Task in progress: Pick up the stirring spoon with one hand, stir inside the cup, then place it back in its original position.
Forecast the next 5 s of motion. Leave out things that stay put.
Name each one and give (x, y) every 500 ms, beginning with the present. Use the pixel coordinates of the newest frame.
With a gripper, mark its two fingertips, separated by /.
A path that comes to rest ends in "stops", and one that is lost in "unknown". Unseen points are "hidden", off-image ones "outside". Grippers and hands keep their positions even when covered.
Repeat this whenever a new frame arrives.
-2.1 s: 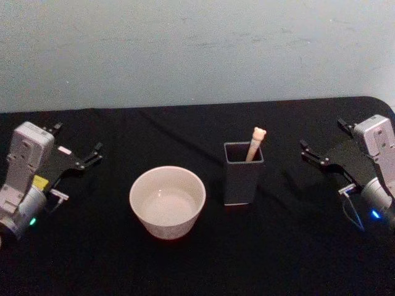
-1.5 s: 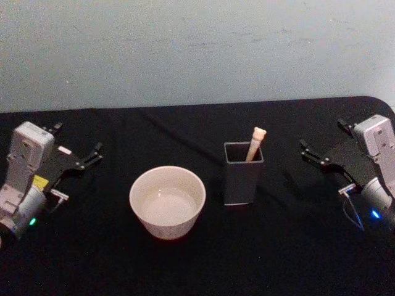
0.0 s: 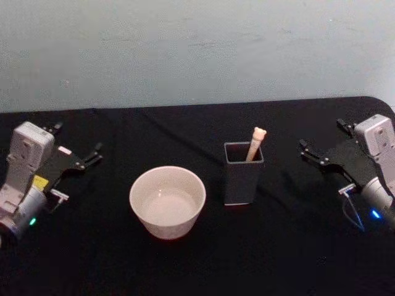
metal spoon with bear-shaped handle: (249, 158) (249, 158) (249, 158) (249, 158) (249, 158) (249, 158) (249, 159) (248, 159) (248, 156) (249, 140) (244, 127)
robot's right gripper: (304, 143)/(340, 123) (289, 142)/(320, 123) (268, 151)/(290, 129) (249, 147)/(269, 125) (239, 146)/(259, 124) (240, 146)/(260, 124) (242, 142)/(257, 126) (248, 137)/(253, 131) (249, 137)/(253, 132) (250, 117)/(254, 110) (259, 87)/(265, 79)

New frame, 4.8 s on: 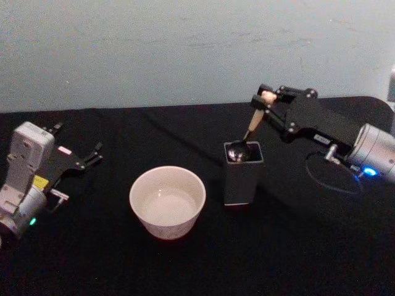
metal spoon with bear-shaped handle: (252, 126) (228, 129) (203, 133) (184, 151) (172, 166) (171, 172) (181, 175) (182, 185) (174, 186) (177, 174) (185, 180)
robot's right gripper: (257, 97)/(262, 90) (247, 81)/(253, 72) (205, 103)/(210, 94) (180, 128)/(184, 119) (165, 145)/(169, 137) (164, 151)/(168, 142) (174, 149)/(179, 140) (180, 169)/(183, 160) (162, 168)/(166, 159) (171, 150)/(175, 142) (183, 158)/(187, 150)

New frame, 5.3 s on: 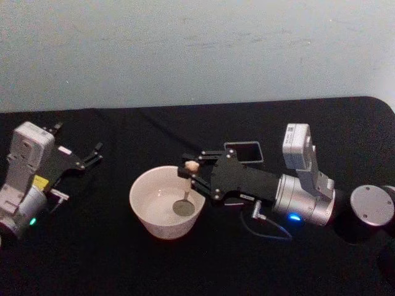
metal spoon with bear-shaped handle: (187, 189) (174, 186) (175, 175) (187, 175) (186, 193) (178, 184) (176, 173) (185, 174) (185, 186) (170, 185) (170, 172)
robot's right gripper: (181, 169)/(185, 160) (164, 168)/(168, 159) (170, 151)/(174, 142) (182, 152)/(186, 143) (182, 174)/(185, 164) (165, 165)/(169, 156) (171, 149)/(176, 141) (182, 149)/(186, 141) (182, 166)/(186, 157) (160, 167)/(164, 158) (164, 146)/(169, 138)

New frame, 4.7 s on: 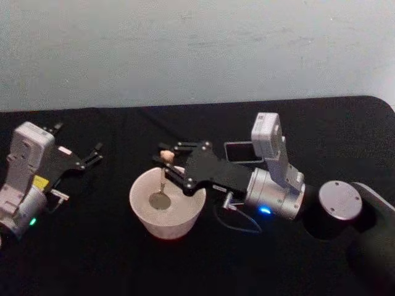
metal spoon with bear-shaped handle: (163, 180) (175, 167) (182, 150) (195, 129) (231, 112) (257, 116) (252, 129) (248, 142) (245, 153) (245, 155) (247, 156)
robot's right gripper: (157, 157)/(161, 149) (169, 145)/(174, 137) (174, 140)/(179, 132) (193, 100)/(199, 92) (237, 84)/(243, 75) (262, 89)/(268, 80) (256, 107)/(261, 99) (244, 126)/(249, 119) (242, 129)/(247, 123) (242, 130)/(247, 124) (237, 133)/(249, 120)

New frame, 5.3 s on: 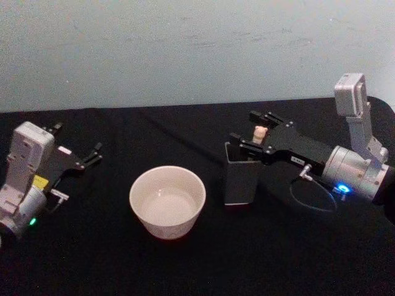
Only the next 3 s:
robot's right gripper: (234, 136)/(252, 116) (233, 133)/(257, 108) (269, 82)/(302, 64) (273, 129)/(305, 115) stops

